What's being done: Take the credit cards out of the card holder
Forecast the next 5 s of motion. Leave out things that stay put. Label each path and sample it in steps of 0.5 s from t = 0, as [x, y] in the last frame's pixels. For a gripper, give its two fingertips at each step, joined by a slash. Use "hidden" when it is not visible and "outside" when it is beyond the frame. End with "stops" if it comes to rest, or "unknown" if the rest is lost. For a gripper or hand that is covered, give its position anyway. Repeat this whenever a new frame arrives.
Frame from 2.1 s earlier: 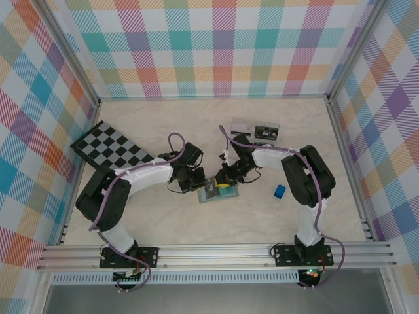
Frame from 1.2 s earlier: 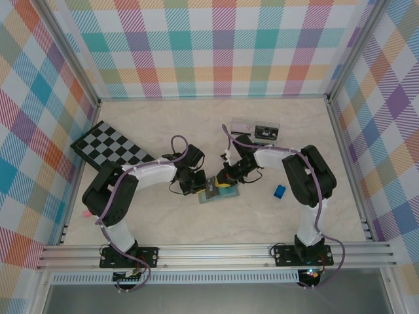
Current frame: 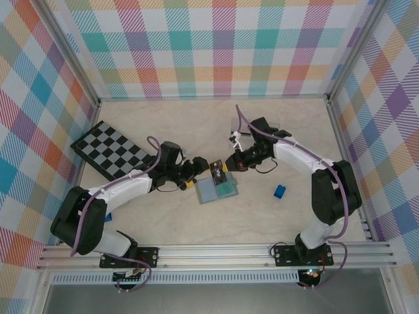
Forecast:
black credit card: [218, 172] [217, 166] [217, 161] [232, 148] [248, 136] [258, 129] [261, 130] [264, 131] [266, 132] [266, 132] hidden
robot's left gripper: [197, 180]/[209, 169] [211, 167]/[215, 162] [214, 159]/[214, 159] [205, 167]/[211, 159] [176, 176]/[194, 165] [173, 180]/[192, 170] [175, 183]/[194, 173] [178, 184]/[196, 173] [181, 182]/[199, 171] [182, 182]/[199, 171] [184, 184]/[202, 174]
robot's right gripper: [224, 170]/[224, 170] [223, 163]/[223, 164] [220, 159]/[221, 161] [222, 150]/[222, 150] [252, 120]/[252, 120] [264, 129]/[264, 129] [269, 129]/[269, 129] [270, 128]/[270, 128] [270, 130]/[270, 130] [267, 131]/[268, 127] [264, 126]/[267, 122]

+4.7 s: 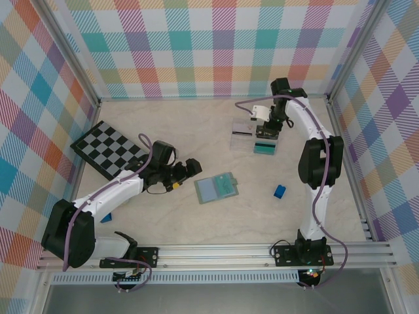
teal credit card: [225, 184] [225, 184] [225, 184] [225, 184] [225, 184] [225, 184] [225, 184] [224, 185] [223, 185] [221, 186] [214, 179]
robot's left gripper: [182, 182]/[199, 171] [187, 187]/[205, 177] [208, 188]/[220, 180] [214, 187]/[220, 183] [217, 185]/[221, 182] [217, 187]/[221, 183] [214, 187]/[218, 184] [215, 188]/[218, 186] [219, 185]/[221, 184] [219, 184]/[219, 184] [210, 185]/[210, 185]
robot's right gripper: [267, 130]/[268, 125] [261, 128]/[264, 125] [250, 160]/[253, 160] [233, 179]/[237, 181] [229, 180]/[231, 181] stops

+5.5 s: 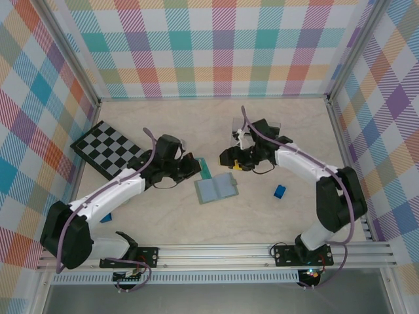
teal credit card: [203, 169] [211, 154] [213, 152] [211, 148] [238, 132] [273, 116] [268, 131] [264, 143] [264, 146] stops
robot's left gripper: [200, 169]/[200, 169] [207, 155]/[207, 155] [209, 153]/[209, 153] [204, 159]/[209, 154] [174, 175]/[193, 163] [164, 180]/[185, 171] [163, 186]/[185, 178] [165, 188]/[187, 180] [167, 187]/[188, 179] stops
robot's right gripper: [219, 164]/[229, 167] [217, 153]/[223, 158] [215, 149]/[218, 153] [216, 144]/[216, 144] [243, 129]/[243, 129] [276, 115]/[276, 115] [268, 128]/[268, 128] [266, 141]/[266, 141] stops

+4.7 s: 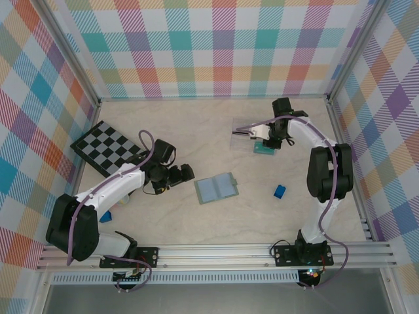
robot's left gripper: [169, 187]/[190, 178] [171, 188]/[191, 179] [185, 188]/[201, 179] [196, 191]/[205, 186] [199, 193]/[206, 189] [201, 193]/[207, 190] [212, 187]/[213, 186] [209, 184]/[213, 182] [171, 167]/[192, 160] [139, 163]/[164, 158] [118, 168]/[142, 161]
robot's right gripper: [264, 144]/[264, 141] [264, 140]/[264, 138] [250, 143]/[253, 141] [237, 167]/[241, 168] [228, 183]/[234, 184] [226, 189]/[232, 190] [225, 190]/[229, 191] [225, 187]/[231, 187] [243, 152]/[267, 151] [281, 145]/[306, 149] [294, 156]/[318, 163]

